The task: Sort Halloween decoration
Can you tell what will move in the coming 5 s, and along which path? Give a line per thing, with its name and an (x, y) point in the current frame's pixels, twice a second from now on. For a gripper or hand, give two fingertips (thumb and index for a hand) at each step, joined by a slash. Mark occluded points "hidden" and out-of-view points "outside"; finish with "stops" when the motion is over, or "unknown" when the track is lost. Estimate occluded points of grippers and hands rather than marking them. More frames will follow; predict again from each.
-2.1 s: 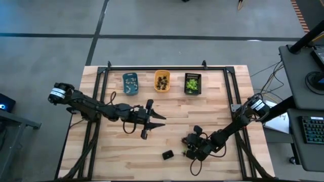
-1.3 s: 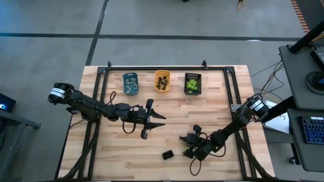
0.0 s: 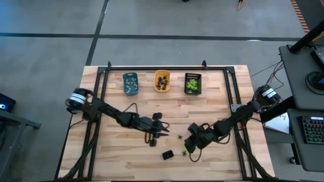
black toy spider: (180, 137) (180, 137) (180, 137) (180, 137) (180, 137) (180, 137) (180, 137) (180, 136) (178, 133) (169, 112) (164, 89)
robot's left gripper: (168, 131)/(167, 134) (177, 137)/(177, 137) (177, 138)/(177, 138) (178, 137)/(178, 137) (177, 137)/(177, 137) (177, 137)/(177, 137) (177, 137)/(177, 137) (177, 137)/(177, 137) (171, 132)/(171, 132) (154, 117)/(154, 117) (145, 110)/(145, 110)
robot's right gripper: (185, 141)/(185, 141) (187, 143)/(187, 143) (185, 140)/(185, 140) (183, 138)/(185, 137) (180, 138)/(183, 136) (179, 137)/(182, 135) (179, 137)/(181, 136) (180, 136)/(180, 136) (179, 133)/(179, 133) (169, 116)/(169, 116) (166, 80)/(166, 80)

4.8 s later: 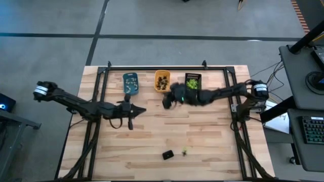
black toy spider: (164, 93) (163, 84) stops
hand on the left: outside outside outside outside outside outside outside outside (310, 23)/(312, 26) (233, 8)/(236, 11) (165, 4)/(168, 7)
robot's left gripper: (147, 110)/(147, 110) (145, 109)/(145, 109) (145, 108)/(145, 108) (146, 108)/(146, 108) (149, 110)/(149, 110) (157, 116)/(157, 116) (167, 124)/(167, 124) (168, 134)/(168, 134) stops
robot's right gripper: (163, 94)/(163, 94) (171, 72)/(171, 72) (163, 73)/(163, 73) (161, 75)/(164, 73) (171, 108)/(172, 105) (183, 146)/(182, 142) (191, 151)/(191, 148) (188, 152)/(188, 150) (186, 151)/(186, 149) (185, 150)/(185, 148) (185, 148)/(185, 146)

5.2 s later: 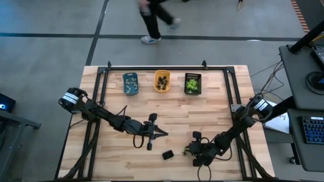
green toy spider: (185, 149) (184, 142) (185, 142) (185, 142) (185, 142) (185, 142) (185, 142) (184, 141) (183, 141) (182, 138) (181, 135)
hand on the left: (140, 5)/(144, 8) (93, 2)/(95, 4) (55, 3)/(54, 6) (17, 5)/(14, 8) outside outside outside outside outside outside outside
robot's left gripper: (168, 134)/(168, 134) (168, 134)/(168, 134) (171, 135)/(171, 135) (176, 138)/(176, 138) (178, 137)/(178, 137) (178, 137)/(178, 137) (179, 136)/(179, 136) (178, 135)/(178, 135) (178, 133)/(178, 133) (177, 133)/(177, 133) (175, 142)/(175, 142)
robot's right gripper: (185, 150)/(185, 149) (183, 140)/(183, 138) (184, 143)/(184, 142) (192, 151)/(192, 150) (188, 143)/(188, 141) (184, 143)/(186, 136) (185, 141)/(186, 135) (182, 142)/(183, 136) (183, 141)/(183, 138) (183, 139)/(183, 138) (182, 137)/(182, 136)

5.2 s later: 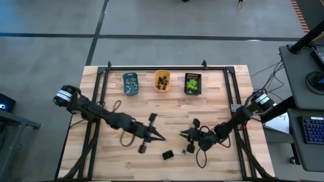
green toy spider: (180, 133) (181, 108) (182, 91) (187, 87) (191, 84) stops
hand on the left: outside outside outside outside outside outside outside (15, 37)/(16, 41) (47, 54)/(49, 59) (59, 53)/(59, 58) (63, 50)/(63, 55)
hand on the right: outside outside outside outside outside outside outside (59, 4)/(64, 7) (79, 10)/(84, 13) (110, 22)/(114, 26) (115, 27)/(118, 31)
robot's left gripper: (167, 140)/(167, 140) (150, 132)/(150, 132) (150, 129)/(150, 129) (151, 129)/(151, 129) (151, 129)/(151, 129) (152, 130)/(152, 130) (153, 131)/(153, 131) (160, 134)/(160, 134) stops
robot's right gripper: (180, 134)/(180, 133) (175, 122)/(176, 121) (185, 80)/(186, 80) (193, 80)/(195, 79) (188, 80)/(192, 78) (180, 117)/(180, 113) (184, 141)/(186, 137) (194, 160)/(195, 155) (186, 159)/(187, 152) (183, 156)/(184, 149) (183, 154)/(184, 147)

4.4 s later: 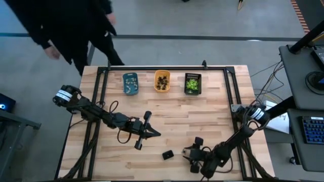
black toy spider: (184, 152) (183, 152) (183, 151) (182, 151) (181, 145) (171, 115) (165, 84) (161, 83) stops
hand on the left: (58, 53)/(58, 59) (62, 51)/(62, 56) (65, 49)/(65, 53) (66, 49)/(66, 53) (67, 48)/(68, 52) (65, 46)/(66, 50) (63, 46)/(64, 50) (61, 47)/(63, 51) (58, 48)/(60, 51) (48, 46)/(50, 50) (41, 45)/(42, 49)
hand on the right: (109, 21)/(113, 25) (114, 26)/(117, 30) (118, 29)/(120, 34) (117, 28)/(120, 32) (117, 27)/(120, 31) (116, 27)/(119, 31) (114, 27)/(118, 31) (112, 26)/(116, 30) (108, 25)/(113, 29) (101, 28)/(105, 31) (97, 32)/(100, 35)
robot's left gripper: (161, 135)/(161, 135) (161, 135)/(161, 135) (161, 135)/(161, 135) (160, 134)/(160, 134) (157, 132)/(157, 132) (148, 128)/(148, 128) (148, 124)/(148, 124) (149, 121)/(149, 121) (150, 118)/(150, 118) (140, 116)/(140, 116) (130, 109)/(130, 109)
robot's right gripper: (183, 156)/(185, 149) (183, 154)/(184, 147) (183, 152)/(184, 149) (183, 151)/(184, 149) (181, 147)/(181, 145) (171, 118)/(171, 116) (165, 78)/(166, 77) (161, 75)/(162, 74) (158, 74)/(161, 72) (160, 95)/(161, 90) (181, 101)/(181, 96)

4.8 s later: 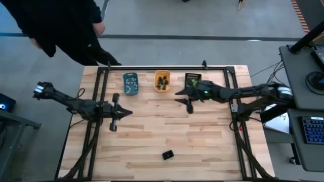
hand on the left: (39, 44)/(40, 49) (43, 46)/(44, 50) (46, 47)/(47, 51) (49, 49)/(50, 53) (78, 48)/(79, 52) (89, 46)/(88, 50) (85, 46)/(85, 50) (80, 47)/(80, 51) stops
hand on the right: (96, 32)/(99, 35) (98, 32)/(101, 35) (100, 31)/(104, 34) (102, 30)/(106, 34) (128, 25)/(131, 29) (138, 25)/(140, 29) (135, 27)/(137, 31) (131, 30)/(133, 33) stops
robot's left gripper: (133, 113)/(133, 113) (126, 104)/(126, 104) (125, 102)/(125, 102) (126, 105)/(126, 105) (127, 104)/(127, 104) (127, 104)/(127, 104) (128, 105)/(128, 105) (130, 106)/(130, 106) stops
robot's right gripper: (173, 100)/(174, 95) (191, 103)/(191, 97) (200, 104)/(200, 99) (203, 106)/(203, 101) (203, 107)/(202, 102) (202, 107)/(202, 102) (204, 107)/(203, 103) (203, 104)/(204, 100) stops

